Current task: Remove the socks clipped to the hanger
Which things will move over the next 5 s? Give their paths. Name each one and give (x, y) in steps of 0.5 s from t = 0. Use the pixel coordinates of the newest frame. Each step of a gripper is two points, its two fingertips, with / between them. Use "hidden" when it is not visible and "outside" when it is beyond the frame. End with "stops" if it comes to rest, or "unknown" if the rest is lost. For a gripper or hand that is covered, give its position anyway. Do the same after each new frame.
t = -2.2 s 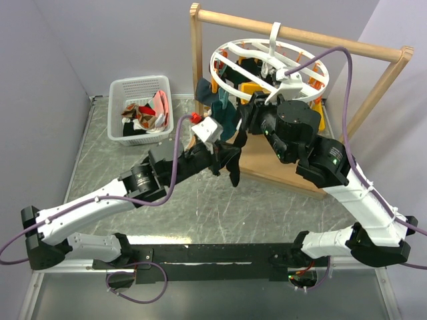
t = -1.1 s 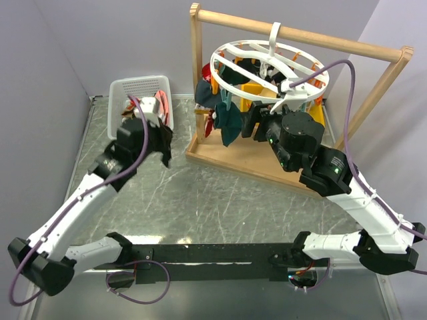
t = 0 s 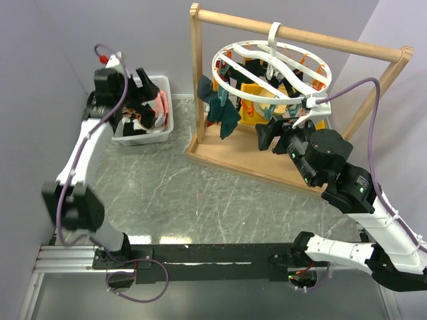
teal sock: (225, 117) (226, 119) (228, 119) (230, 122) (236, 136) (247, 140) (251, 140) (249, 141) (216, 179) (160, 136) (131, 101)
navy sock: (209, 90) (208, 92) (208, 92) (209, 93) (218, 105) (235, 117) (239, 120) (237, 120) (232, 121) (237, 126) (245, 131)
red Christmas sock: (213, 95) (212, 97) (212, 97) (212, 97) (210, 98) (210, 104) (213, 107) (214, 109) (217, 111) (221, 116) (225, 124)
green sock with white trim: (243, 75) (241, 75) (241, 75) (241, 75) (236, 77) (231, 82) (228, 89) (223, 97) (214, 108) (215, 113) (214, 120)
black sock with white stripes: (284, 81) (282, 81) (282, 81) (281, 81) (275, 81) (265, 79) (260, 79) (258, 79) (245, 81) (230, 88) (214, 98)
robot's left gripper: (138, 94)/(158, 88) (186, 106)/(202, 114) (207, 111)/(218, 119) (222, 117)/(222, 117) (240, 128)/(240, 128) (256, 136)/(256, 136) (258, 138)/(258, 138) (254, 146)/(254, 146) (224, 168)/(224, 168) (165, 117)/(165, 117) (134, 75)/(134, 75)
robot's right gripper: (257, 123)/(281, 121) (257, 123)/(282, 120) (255, 123)/(280, 120) (251, 118)/(275, 116) (240, 105)/(262, 103) (235, 108)/(259, 106) (244, 110)/(259, 109) (250, 109)/(259, 108) (256, 109)/(265, 109) (265, 112)/(273, 112) (276, 117)/(284, 117)

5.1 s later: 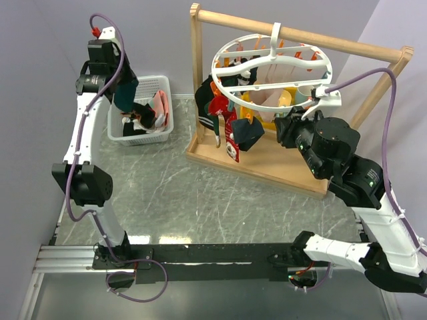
teal sock: (125, 93) (143, 114) stops
navy sock: (247, 133) (250, 134) (251, 135) (252, 135) (252, 135) (253, 137) (252, 139) (251, 143) (249, 145) (246, 151) (230, 169)
red Christmas sock: (226, 125) (230, 127) (231, 129) (232, 129) (232, 129) (234, 127) (231, 122) (234, 121) (233, 123) stops
robot's left gripper: (133, 72)/(133, 72) (144, 91)/(163, 87) (197, 101)/(211, 112) (224, 121)/(234, 131) (239, 127)/(245, 134) (242, 134)/(242, 134) (248, 138)/(248, 138) (253, 141)/(253, 141) (252, 141)/(252, 141) (250, 142)/(250, 142) (234, 172)/(234, 172)
robot's right gripper: (276, 118)/(284, 118) (279, 119)/(287, 119) (281, 119)/(289, 120) (281, 119)/(289, 120) (282, 120)/(290, 120) (281, 120)/(292, 120) (277, 122)/(295, 121) (245, 114)/(266, 112) (242, 113)/(261, 111) (247, 110)/(256, 109) (250, 111)/(258, 110)

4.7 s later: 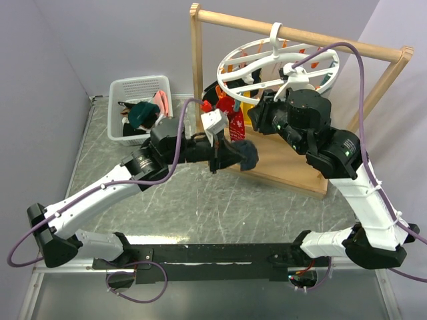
navy sock: (244, 155) (216, 182) (194, 147) (162, 125) (155, 99) (153, 111) hidden hidden hidden (152, 109) (152, 109)
red Christmas sock: (234, 123) (237, 127) (241, 130) (241, 130) (244, 132) (244, 132) (244, 133) (246, 133) (246, 133) (249, 135) (255, 139)
green sock with white trim: (221, 122) (221, 125) (222, 129) (222, 129) (224, 131) (224, 131) (226, 131) (226, 131) (226, 131) (229, 133) (233, 135)
black sock with white stripes: (214, 105) (214, 107) (213, 109) (212, 109) (213, 112) (213, 112) (214, 111) stops
robot's left gripper: (247, 158)/(247, 158) (224, 173)/(224, 173) (192, 145)/(192, 145) (170, 108)/(170, 108) (153, 79)/(153, 79) (144, 101)/(164, 97) (186, 92)/(199, 104) (219, 108)/(229, 120) (231, 111)/(236, 119) (240, 120)/(240, 120) (253, 130)/(253, 130)
robot's right gripper: (249, 110)/(257, 110) (250, 111)/(258, 110) (256, 113)/(264, 113) (257, 114)/(265, 113) (259, 115)/(267, 114) (259, 115)/(267, 114) (262, 115)/(270, 115) (262, 115)/(270, 115) (262, 115)/(270, 115) (263, 119)/(278, 118) (269, 118)/(286, 116)

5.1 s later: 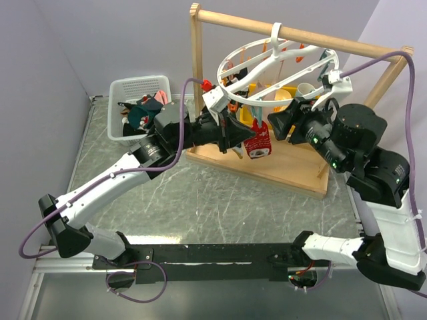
red Christmas sock: (258, 139) (261, 139) (266, 139) (266, 139) (264, 151) (244, 182) (185, 135) (155, 108) (135, 84) (133, 117) (132, 119)
green sock with white trim: (234, 135) hidden hidden hidden hidden (239, 134) (243, 137) (240, 136) (236, 135) stops
robot's left gripper: (256, 133)/(256, 133) (264, 135)/(264, 135) (270, 139)/(270, 139) (272, 139)/(272, 139) (273, 152)/(273, 152) (249, 166)/(249, 166) (188, 123)/(188, 123) (151, 84)/(151, 84) (124, 66)/(124, 66) (145, 117)/(147, 116) (139, 119)/(155, 112)
robot's right gripper: (265, 113)/(283, 112) (246, 114)/(266, 112) (254, 112)/(271, 111) (259, 111)/(268, 110) (261, 113)/(267, 112) (261, 113)/(266, 113) (258, 119)/(283, 117) (265, 132)/(292, 129) (272, 140)/(298, 136) (268, 144)/(295, 140) (275, 147)/(301, 144)

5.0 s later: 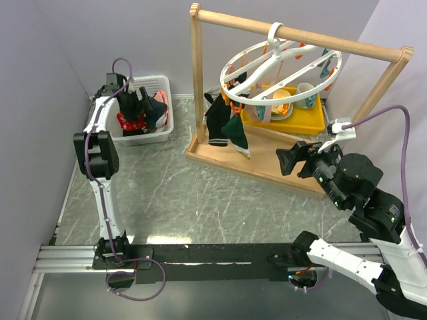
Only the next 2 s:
robot's left gripper: (139, 119)/(155, 112) (136, 115)/(156, 109) (148, 145)/(165, 140) (152, 167)/(167, 165) (153, 174)/(168, 174)
robot's right gripper: (275, 147)/(301, 144) (264, 160)/(291, 155) (263, 163)/(287, 162) (262, 178)/(284, 178) (260, 183)/(281, 184)

